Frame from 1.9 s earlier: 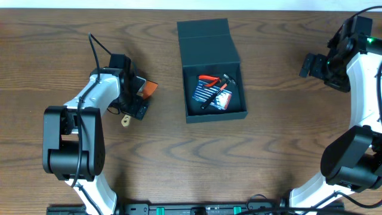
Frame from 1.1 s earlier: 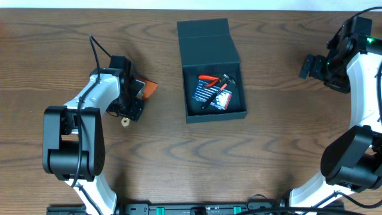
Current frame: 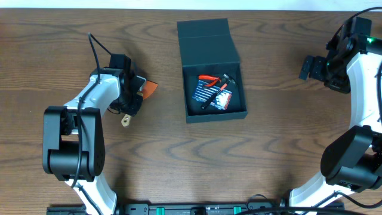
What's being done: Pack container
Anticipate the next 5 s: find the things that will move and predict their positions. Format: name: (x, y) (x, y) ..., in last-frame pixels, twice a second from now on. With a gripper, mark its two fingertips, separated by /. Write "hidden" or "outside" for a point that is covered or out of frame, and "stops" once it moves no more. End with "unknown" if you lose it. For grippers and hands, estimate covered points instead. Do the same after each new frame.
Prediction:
orange scraper with wooden handle: (138, 100) (137, 100) (138, 96) (187, 93) (217, 83) (221, 72) (218, 75) (216, 81) stops
robot's left gripper: (126, 108)/(135, 112) (130, 110)/(131, 110) (130, 105)/(131, 105) (169, 99)/(170, 101) (201, 95)/(201, 96) (209, 68)/(209, 69) (206, 81)/(207, 82) (204, 89)/(205, 90) (199, 77)/(208, 102) (161, 72)/(181, 96) (32, 96)/(73, 90)

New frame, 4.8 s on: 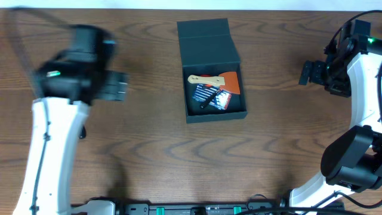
robot's left gripper: (76, 81)/(113, 87) (19, 105)/(60, 94) (46, 114)/(80, 108) (70, 124)/(98, 118) (69, 123)/(97, 116) (67, 123)/(94, 115) (71, 128)/(98, 119) (71, 128)/(97, 119) (71, 128)/(97, 119) (75, 127)/(93, 120) (76, 126)/(91, 121)
robot's right gripper: (300, 83)/(331, 92) (300, 83)/(331, 93) (300, 83)/(331, 92) (301, 82)/(331, 91) (300, 84)/(331, 92) (300, 87)/(330, 95) (300, 87)/(330, 96) stops

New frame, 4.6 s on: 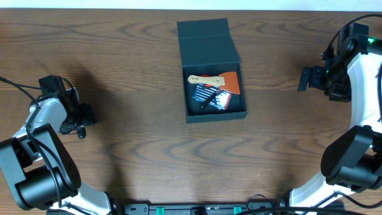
black and yellow screwdriver: (79, 120) (80, 120) (81, 119) (85, 118) (98, 107) (150, 70) (204, 78) hidden hidden hidden hidden
robot's left gripper: (75, 126)/(92, 120) (77, 126)/(90, 121) (81, 124)/(86, 122) (82, 124)/(84, 123) (95, 112)/(97, 111) (153, 74)/(154, 75) (204, 91)/(204, 93) (210, 109)/(210, 111) (204, 98)/(209, 121) (145, 52)/(169, 65) (132, 45)/(134, 44)
robot's right gripper: (299, 89)/(330, 98) (299, 90)/(330, 99) (299, 92)/(329, 100) (299, 93)/(329, 101) (299, 93)/(329, 102) (298, 93)/(329, 101) (298, 92)/(328, 101) (297, 92)/(328, 101) (297, 91)/(328, 100) (295, 85)/(308, 90) (266, 62)/(266, 62)

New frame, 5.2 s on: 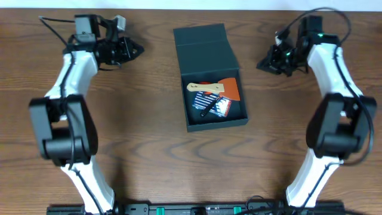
dark box with hinged lid: (211, 79) (211, 79) (211, 79) (211, 79) (212, 77) (212, 76) (211, 76) (211, 74) (211, 67) (214, 88) (215, 98)
robot's left gripper: (144, 49)/(145, 49) (163, 57)/(163, 57) (173, 64)/(173, 64) (179, 65)/(180, 65) (180, 57)/(180, 57) (180, 53)/(180, 53) (179, 62)/(179, 62) (184, 62)/(184, 62) (187, 52)/(187, 52) (192, 44)/(193, 44) (191, 75)/(192, 75)
robot's right gripper: (256, 68)/(256, 68) (245, 60)/(245, 60) (238, 63)/(238, 63) (235, 62)/(235, 62) (232, 61)/(232, 61) (232, 61)/(232, 61) (232, 61)/(232, 61) (230, 59)/(230, 59) (230, 60)/(230, 60) (242, 49)/(242, 49) (256, 66)/(258, 66)

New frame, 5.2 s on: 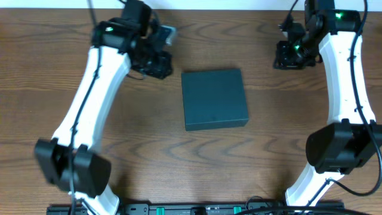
robot's left gripper: (157, 69)/(166, 71) (116, 79)/(133, 83) (115, 77)/(132, 82) (115, 77)/(132, 82) (86, 69)/(120, 71) (88, 93)/(124, 96) (83, 132)/(122, 137) stops
robot's right gripper: (276, 67)/(281, 67) (263, 77)/(263, 77) (232, 100)/(232, 100) (228, 107)/(228, 107) (274, 60)/(303, 65) (303, 85)/(333, 95) (285, 125)/(320, 129) (282, 133)/(317, 138) (279, 148)/(313, 152) (285, 131)/(323, 130) (259, 123)/(291, 117)

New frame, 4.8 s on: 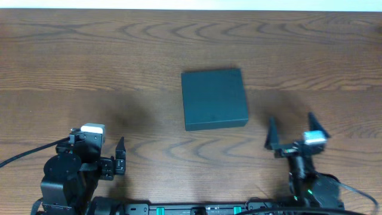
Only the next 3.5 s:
robot's left gripper: (84, 134)/(122, 139) (84, 134)/(122, 139) (84, 134)/(122, 139) (73, 135)/(113, 137) (72, 138)/(112, 138) (91, 115)/(127, 116) (102, 121)/(134, 123) (103, 121)/(135, 123)
robot's right gripper: (268, 118)/(304, 113) (260, 123)/(293, 117) stops

